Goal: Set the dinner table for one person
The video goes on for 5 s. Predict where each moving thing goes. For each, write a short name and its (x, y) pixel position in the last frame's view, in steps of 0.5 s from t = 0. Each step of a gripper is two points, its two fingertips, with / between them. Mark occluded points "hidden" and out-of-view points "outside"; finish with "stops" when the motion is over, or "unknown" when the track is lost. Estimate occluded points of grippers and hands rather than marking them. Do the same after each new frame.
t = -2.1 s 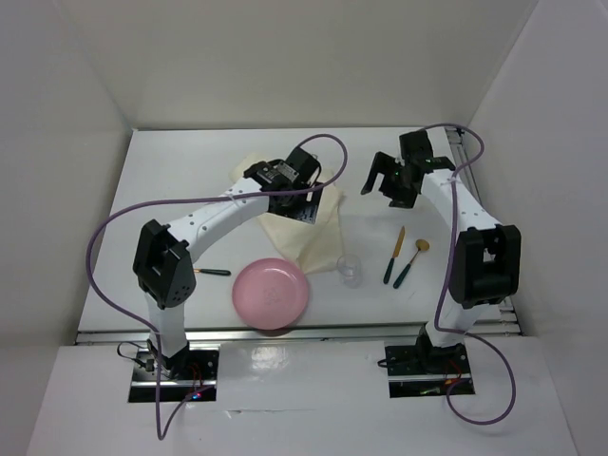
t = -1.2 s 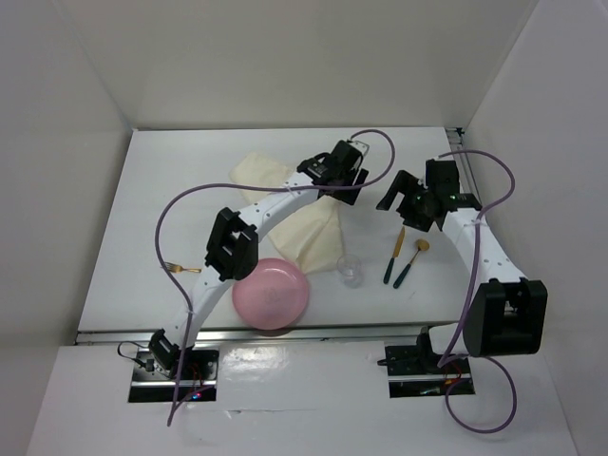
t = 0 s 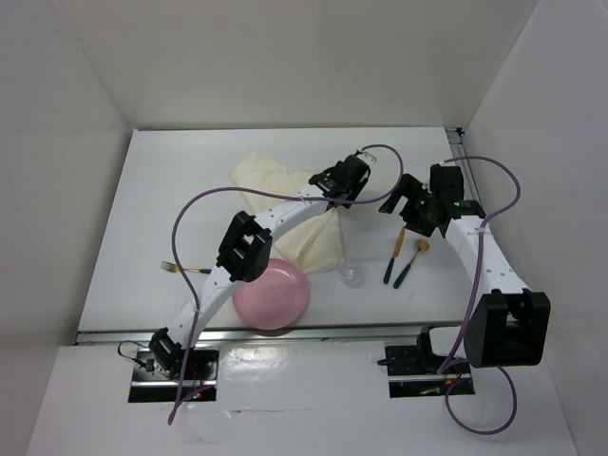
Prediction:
cream cloth placemat: (296, 211) (296, 211) (299, 207) (301, 206) (298, 196) (298, 185) (305, 193) (304, 195) (301, 193) (298, 191) (295, 179)
robot's left gripper: (333, 189)/(345, 197) (335, 195)/(339, 198) (333, 184)/(334, 184) (287, 157)/(287, 157) (282, 162)/(282, 162) (265, 132)/(265, 131) (254, 213)/(255, 213) (247, 204)/(248, 204) (242, 199)/(242, 199) (236, 189)/(237, 189) (201, 132)/(202, 131)
robot's right gripper: (381, 209)/(405, 225) (382, 209)/(406, 225) (373, 216)/(397, 230) (336, 230)/(357, 235) (337, 246)/(340, 247) (355, 180)/(355, 180) (348, 207)/(369, 217) (363, 225)/(382, 237) (355, 227)/(367, 237) (364, 215)/(364, 215) (393, 118)/(393, 118)

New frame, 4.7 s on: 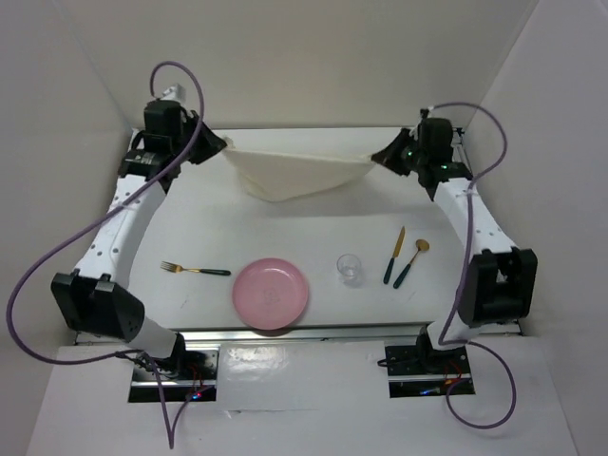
cream cloth placemat: (295, 172) (296, 185) (296, 198) (295, 196) (295, 196) (296, 199) (297, 204) stops
clear glass: (350, 270) (350, 270) (350, 270) (350, 270) (350, 270) (350, 270) (350, 270) (350, 270) (350, 270) (349, 265) (347, 239)
robot's left gripper: (223, 144)/(223, 143) (187, 129)/(187, 129) (208, 132)/(209, 131) (217, 153)/(238, 140) (233, 189)/(233, 189) (247, 216)/(247, 216) (247, 225)/(247, 225) (235, 202)/(241, 200) (222, 183)/(249, 177) (223, 193)/(250, 187) (223, 194)/(250, 188)
robot's right gripper: (376, 157)/(376, 157) (395, 128)/(395, 128) (374, 138)/(374, 138) (349, 147)/(368, 158) (352, 190)/(352, 190) (356, 214)/(356, 214) (359, 231)/(359, 231) (362, 190)/(372, 193) (355, 237)/(379, 245) (353, 263)/(365, 267) (359, 245)/(359, 245)

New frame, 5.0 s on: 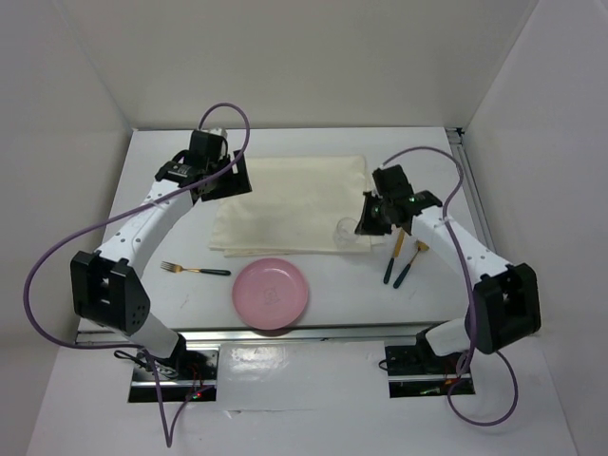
pink plate: (271, 294) (271, 294) (271, 294) (271, 294) (275, 292) (286, 247) (300, 209) (299, 211) (301, 210) (303, 208) (305, 208)
clear glass: (347, 233) (343, 181) (346, 168) stops
gold knife with dark handle: (394, 255) (394, 255) (394, 255) (394, 255) (394, 255) (394, 255) (394, 255) (394, 255) (395, 251) (399, 234) (386, 215)
robot's left gripper: (224, 194)/(250, 188) (223, 217)/(253, 213) (218, 262)/(248, 254) (213, 285)/(242, 276) (234, 298)/(240, 296) (247, 258)/(247, 258) (267, 211)/(267, 211) (268, 212)/(269, 212) (263, 211)/(280, 206) (266, 211)/(279, 208) (273, 210)/(273, 210)
robot's right gripper: (358, 232)/(358, 232) (348, 159)/(348, 159) (357, 169)/(358, 169) (344, 174)/(370, 182) (346, 152)/(375, 162) (374, 181)/(401, 191) (393, 243)/(411, 252) (387, 262)/(402, 271) (384, 264)/(397, 272) (389, 266)/(392, 267) (386, 218)/(390, 220)

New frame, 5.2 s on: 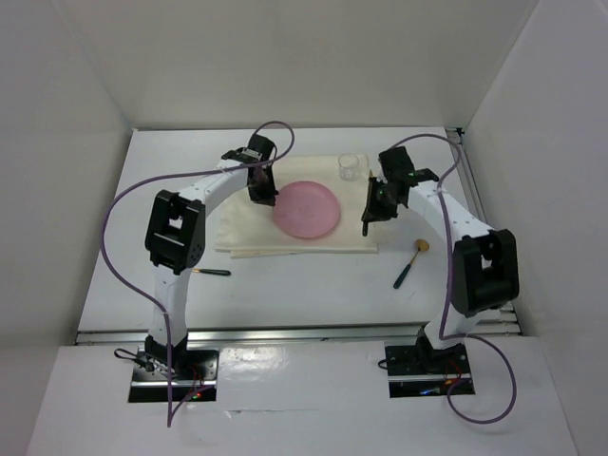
gold knife with dark handle: (369, 204) (355, 214) (350, 218) stops
gold spoon with dark handle: (411, 263) (411, 263) (411, 263) (411, 263) (411, 263) (410, 259) (394, 229) (370, 204) (357, 212) stops
robot's left gripper: (272, 204)/(272, 203) (265, 201)/(275, 198) (255, 199)/(277, 194) (240, 188)/(263, 182) (223, 230)/(246, 224) (223, 231)/(246, 223) (219, 253)/(242, 242) (205, 261)/(226, 246) (201, 261)/(223, 244) (200, 270)/(221, 252) (207, 281)/(220, 267)
robot's right gripper: (365, 219)/(368, 220) (351, 226)/(355, 227) (341, 228)/(355, 230) (392, 230)/(409, 239) (391, 268)/(406, 280) (396, 277)/(406, 285) (391, 244)/(396, 247) (358, 226)/(363, 226) (355, 229)/(364, 231) (352, 225)/(369, 228) (353, 220)/(371, 223)

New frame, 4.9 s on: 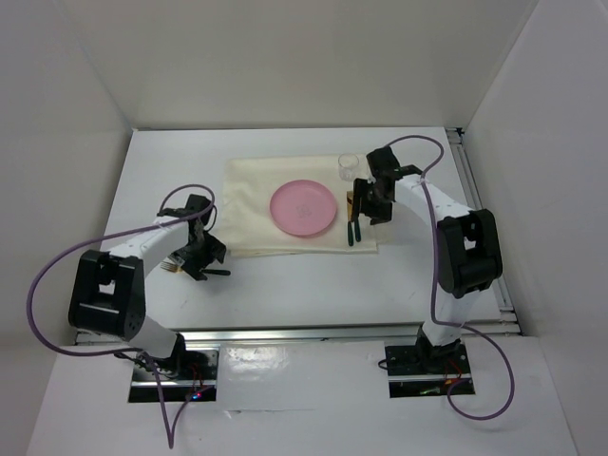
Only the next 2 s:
gold fork with dark handle: (196, 270) (192, 262) (239, 211) (252, 208) (251, 212)
robot's left gripper: (204, 278)/(220, 262) (207, 276)/(211, 272) (245, 222)/(250, 222) (251, 226)/(256, 226) (243, 218)/(260, 218)
robot's right gripper: (352, 220)/(371, 223) (355, 219)/(374, 221) (358, 215)/(377, 218) (362, 212)/(382, 215) (364, 208)/(394, 213)

